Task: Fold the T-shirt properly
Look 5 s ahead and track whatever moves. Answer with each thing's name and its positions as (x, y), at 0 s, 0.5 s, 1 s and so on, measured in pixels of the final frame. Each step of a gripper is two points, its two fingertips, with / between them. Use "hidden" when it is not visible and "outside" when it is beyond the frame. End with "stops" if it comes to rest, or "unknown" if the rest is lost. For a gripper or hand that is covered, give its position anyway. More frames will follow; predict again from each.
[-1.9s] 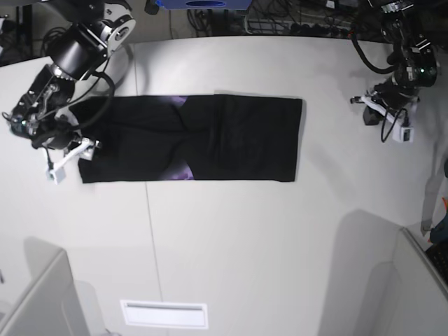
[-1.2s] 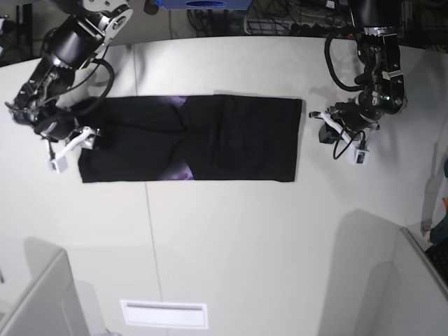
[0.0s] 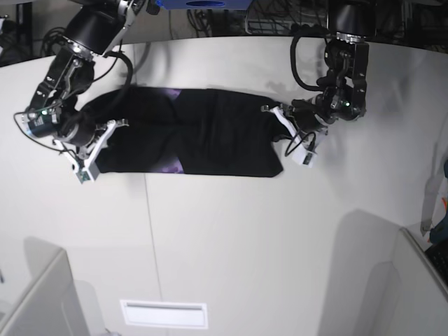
black T-shirt with sun print: (186, 132) (205, 135) (213, 136) (218, 136) (221, 136) (221, 136) (221, 136) (220, 136) (221, 134) (224, 132) (225, 132)
robot's left gripper: (266, 136)/(266, 136) (259, 135)/(259, 135) (248, 134)/(248, 134) (253, 133)/(252, 133) (283, 128)/(283, 128) (348, 96)/(348, 96) (356, 93)/(356, 93) (357, 93)/(357, 93) (358, 100)/(358, 100) (343, 103)/(343, 103) (295, 127)/(267, 117)
robot's right gripper: (113, 149)/(111, 149) (162, 160)/(159, 161) (210, 163)/(207, 164) (221, 164)/(218, 165) (235, 152)/(232, 154) (237, 152)/(234, 153) (237, 152)/(235, 153) (244, 145)/(231, 148) (282, 147)/(267, 152) (245, 176)/(242, 177) (181, 170)/(181, 170)

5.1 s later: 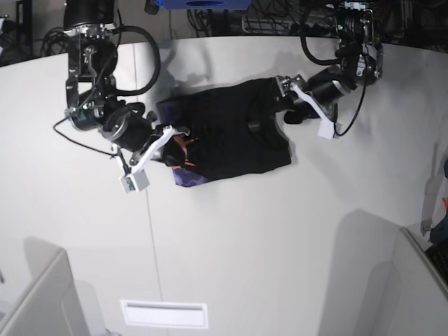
black T-shirt with sun print: (225, 132) (224, 131) (235, 127) (240, 121) (238, 120) (238, 122) (239, 125) (239, 128) stops
robot's left gripper: (285, 124)/(258, 117) (251, 132)/(244, 132) (263, 137)/(258, 134) (254, 150)/(253, 142) (239, 152)/(241, 145) (238, 154)/(240, 147) (235, 189)/(243, 149) (241, 215)/(238, 184) (316, 147)/(315, 147) (335, 22)/(335, 22) outside
robot's right gripper: (180, 168)/(180, 168) (130, 165)/(130, 165) (108, 142)/(108, 142) (121, 120)/(121, 120) (130, 107)/(130, 107) (130, 108)/(130, 108) (131, 108)/(131, 108) (129, 104)/(129, 104) (85, 71)/(85, 71) (70, 2)/(70, 2) outside

